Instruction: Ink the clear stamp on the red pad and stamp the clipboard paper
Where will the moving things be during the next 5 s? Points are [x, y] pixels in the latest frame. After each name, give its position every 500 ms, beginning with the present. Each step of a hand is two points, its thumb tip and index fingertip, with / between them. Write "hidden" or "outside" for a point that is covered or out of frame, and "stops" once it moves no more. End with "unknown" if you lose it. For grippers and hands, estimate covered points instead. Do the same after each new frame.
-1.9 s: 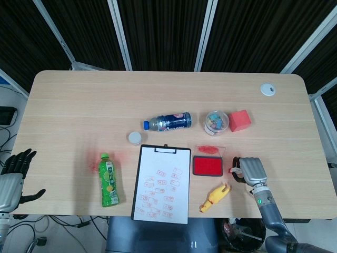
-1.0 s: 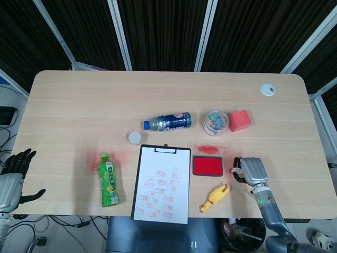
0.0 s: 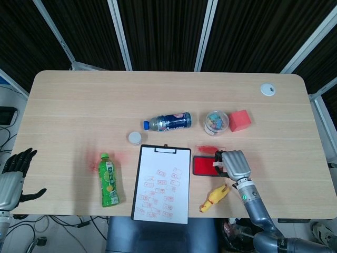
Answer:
clear stamp: [218, 164] [206, 168] [203, 168] stops
right hand: [216, 167]/[217, 160] [204, 171]/[205, 164] [202, 170]/[203, 163] stops

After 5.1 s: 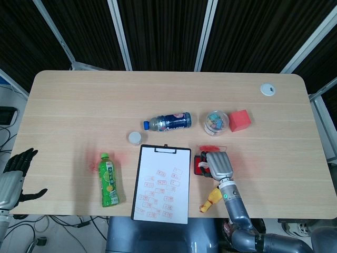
clear stamp: [203, 165] [191, 164] [176, 166] [176, 165] [176, 165] stops
right hand: [202, 168]/[203, 161] [190, 167]/[191, 160] [175, 168]/[176, 161] [174, 168]/[175, 161] [174, 168]/[176, 161] [175, 167]/[176, 160] [175, 167]/[176, 160] stops

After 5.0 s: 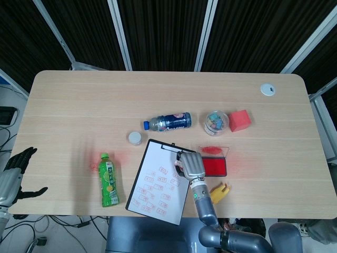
clear stamp: [179, 164] [179, 164] [179, 165] [175, 164] [179, 159] [205, 160] [228, 161] [238, 160] [241, 162] [243, 163] [242, 165]
right hand: [177, 167]/[179, 160] [177, 167]/[179, 160] [176, 168]/[178, 160] [173, 167]/[174, 159] [176, 161]/[178, 153] [203, 162]/[205, 154] [225, 163]/[229, 156] [235, 163]/[238, 155] [238, 164]/[242, 156] [240, 165]/[244, 158] [240, 167]/[244, 160]

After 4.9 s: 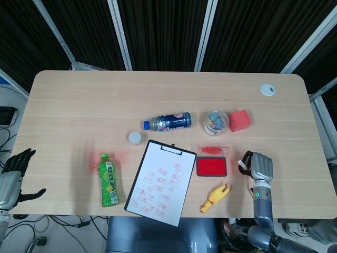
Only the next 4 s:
right hand: [240, 167]/[244, 160] [240, 168]/[244, 161] [239, 168]/[244, 162] [238, 169]/[245, 164] [238, 169]/[245, 166] [237, 169]/[244, 163] [236, 171]/[243, 158] [232, 174]/[244, 143] [245, 176]/[252, 139]

